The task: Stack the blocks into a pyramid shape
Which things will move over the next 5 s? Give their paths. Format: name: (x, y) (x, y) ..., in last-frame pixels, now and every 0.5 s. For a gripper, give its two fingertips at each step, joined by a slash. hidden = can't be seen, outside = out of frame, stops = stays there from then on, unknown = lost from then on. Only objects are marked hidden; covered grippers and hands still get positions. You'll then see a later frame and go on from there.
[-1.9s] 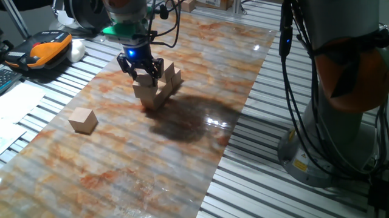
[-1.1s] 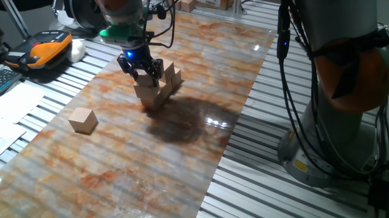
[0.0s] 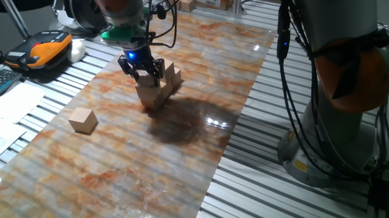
wooden cube: (148, 88) (148, 88) (148, 88) (149, 85) (151, 81) (153, 79) (154, 77) (154, 76) stops
gripper: (140, 81)/(157, 84) (140, 81)/(157, 84) (141, 82)/(157, 83) (142, 80)/(158, 82) (143, 73)/(159, 74) (146, 72)/(160, 75) (148, 71)/(162, 74) (149, 70)/(163, 73) (148, 69)/(162, 72) stops

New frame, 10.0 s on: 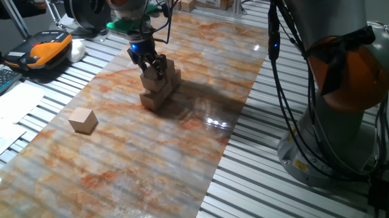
gripper: (147, 73)/(160, 77) (147, 73)/(160, 77) (146, 72)/(161, 77) (146, 72)/(161, 76) (144, 70)/(162, 75) (137, 63)/(157, 69) (133, 65)/(149, 69) (132, 76)/(139, 77) (129, 85)/(129, 85) stops

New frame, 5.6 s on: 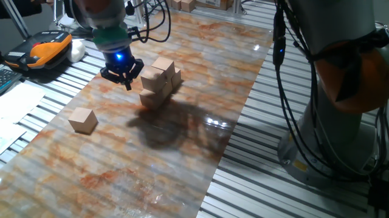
gripper: (129, 87)/(129, 87) (129, 87)/(129, 87) (128, 88)/(128, 88) (121, 92)/(124, 91) (111, 94)/(114, 94) (103, 95)/(106, 96) (90, 96)/(99, 97) (81, 96)/(89, 98) (78, 97)/(86, 99) (74, 98)/(88, 100) (71, 99)/(85, 101)

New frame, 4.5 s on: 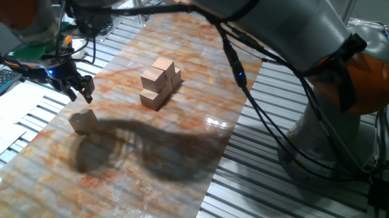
gripper: (75, 97)/(88, 99) (72, 100)/(86, 102) (69, 99)/(84, 100) (66, 100)/(80, 102) (66, 99)/(80, 101) (62, 98)/(82, 102) (62, 99)/(82, 103) (63, 101)/(83, 105) (64, 103)/(84, 106) (65, 105)/(85, 108) (67, 106)/(87, 109)

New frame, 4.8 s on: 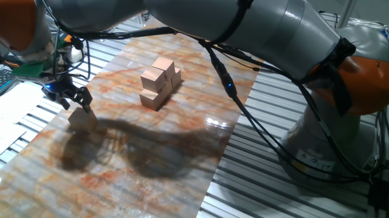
wooden cube: (83, 121) (83, 121) (83, 121) (83, 121) (83, 121) (83, 121) (83, 121) (82, 120) (81, 118) (80, 117) (82, 108)
gripper: (67, 106)/(86, 108) (68, 107)/(87, 110) (69, 109)/(88, 111) (69, 110)/(88, 112) (70, 110)/(89, 113) (71, 111)/(89, 114) (71, 112)/(90, 115) (72, 113)/(91, 116) (75, 115)/(90, 117) (73, 112)/(89, 113) (68, 104)/(85, 105)

